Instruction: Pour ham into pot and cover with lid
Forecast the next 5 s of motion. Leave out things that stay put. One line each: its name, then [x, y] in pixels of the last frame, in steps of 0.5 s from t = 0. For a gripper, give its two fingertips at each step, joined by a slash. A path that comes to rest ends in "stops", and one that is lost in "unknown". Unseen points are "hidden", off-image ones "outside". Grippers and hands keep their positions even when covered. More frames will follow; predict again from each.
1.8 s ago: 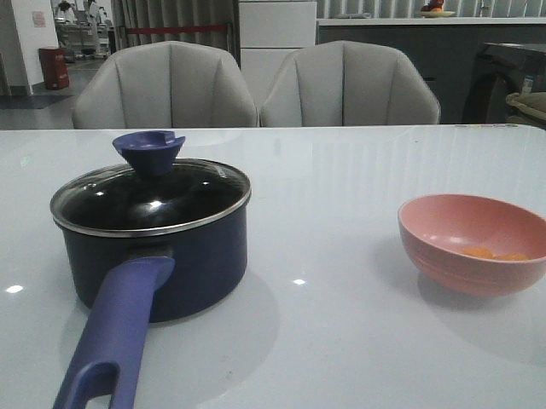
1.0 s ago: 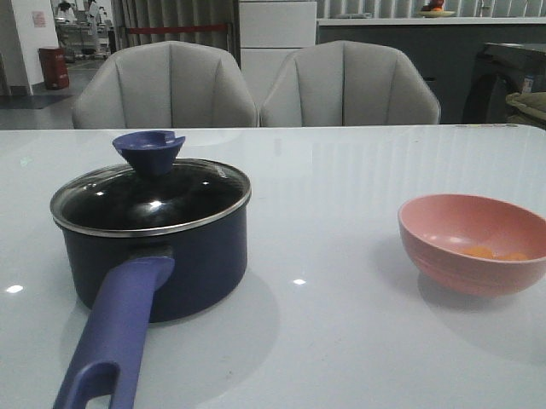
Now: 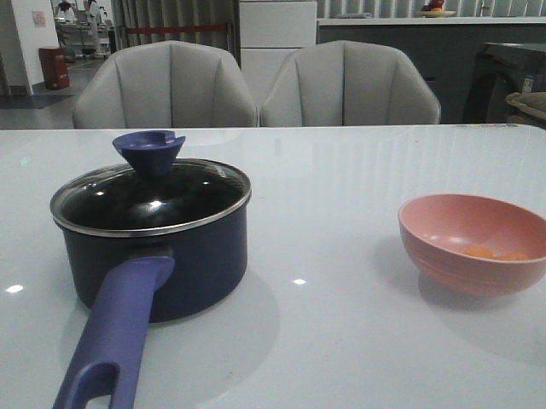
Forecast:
left gripper: outside outside outside outside outside outside [88, 101]/[171, 96] [114, 133]/[193, 133] [117, 146]/[193, 147] [121, 159]/[194, 161] [127, 159]/[197, 161]

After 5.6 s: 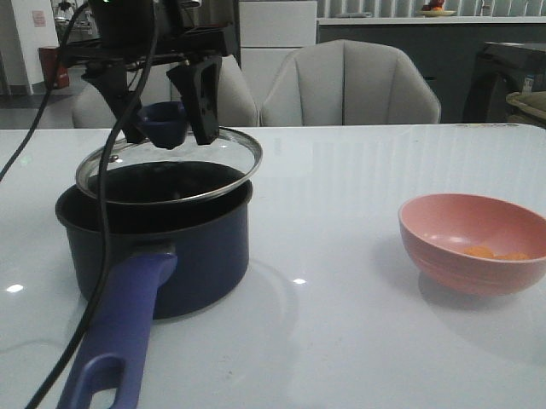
glass lid with blue knob: [169, 159] [116, 132] [44, 140] hidden [2, 251] stops
left gripper: [136, 141]/[205, 141] [81, 114]/[151, 114] outside outside outside outside outside outside outside outside outside

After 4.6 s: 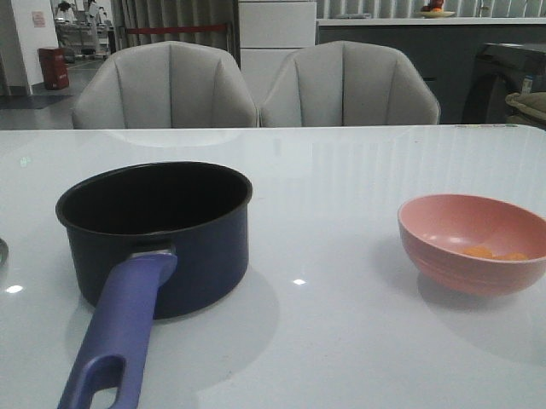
pink bowl: [476, 245] [476, 245] [476, 245] [476, 245] [477, 244] [479, 244] [481, 243] [456, 199] [393, 150] [249, 115] [200, 78]
orange ham slices: [491, 257] [491, 257] [491, 257] [491, 257] [492, 257] [492, 256] [493, 256] [464, 214] [399, 168] [259, 142] [206, 118]
right gripper: outside outside outside outside outside outside [516, 256]/[542, 265] [490, 213]/[517, 222] [431, 160]/[457, 169] [297, 117]/[322, 123] [247, 76]/[270, 83]

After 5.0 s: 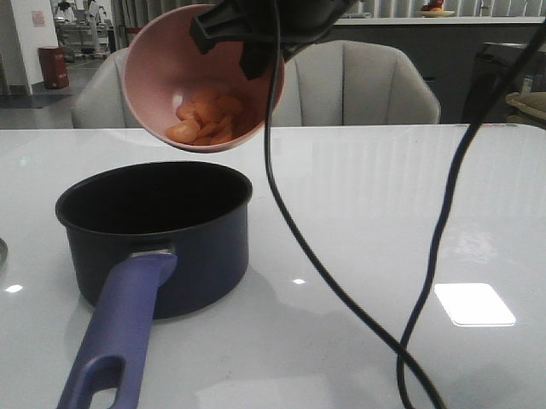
pink bowl: [203, 78] [162, 66] [173, 65] [185, 64] [188, 66] [181, 71] [168, 75] [149, 71] [128, 43] [129, 14] [155, 9]
orange ham slices: [209, 118] [168, 112] [174, 111] [181, 110] [183, 112] [179, 118] [171, 122] [162, 124] [145, 109] [145, 188] [149, 233]
right gripper: [250, 77]/[273, 84] [210, 64]/[233, 71] [221, 68]/[244, 74] [232, 72]/[255, 77] [234, 73]/[259, 77] [226, 70]/[252, 75] [211, 67]/[239, 73] [189, 79]/[217, 84] [167, 68]/[196, 74] [166, 38]/[194, 42] [188, 14]/[214, 18]

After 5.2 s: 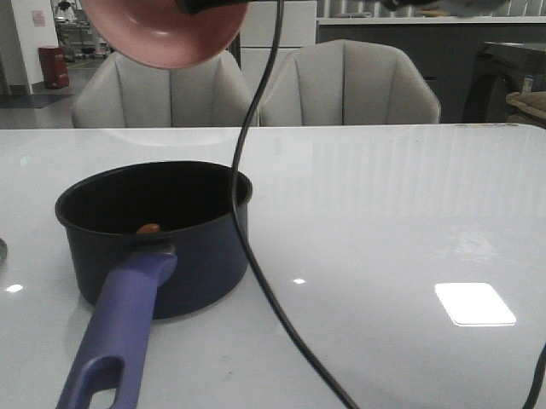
pink bowl: [165, 9] [211, 22] [397, 49] [480, 125] [502, 229] [502, 260] stops
right gripper: [198, 7]/[224, 10] [259, 2]/[288, 7] [437, 49]/[465, 57] [531, 138]/[544, 148] [543, 231]/[544, 240] [523, 238]/[543, 245] [483, 165]/[534, 167] outside outside outside outside

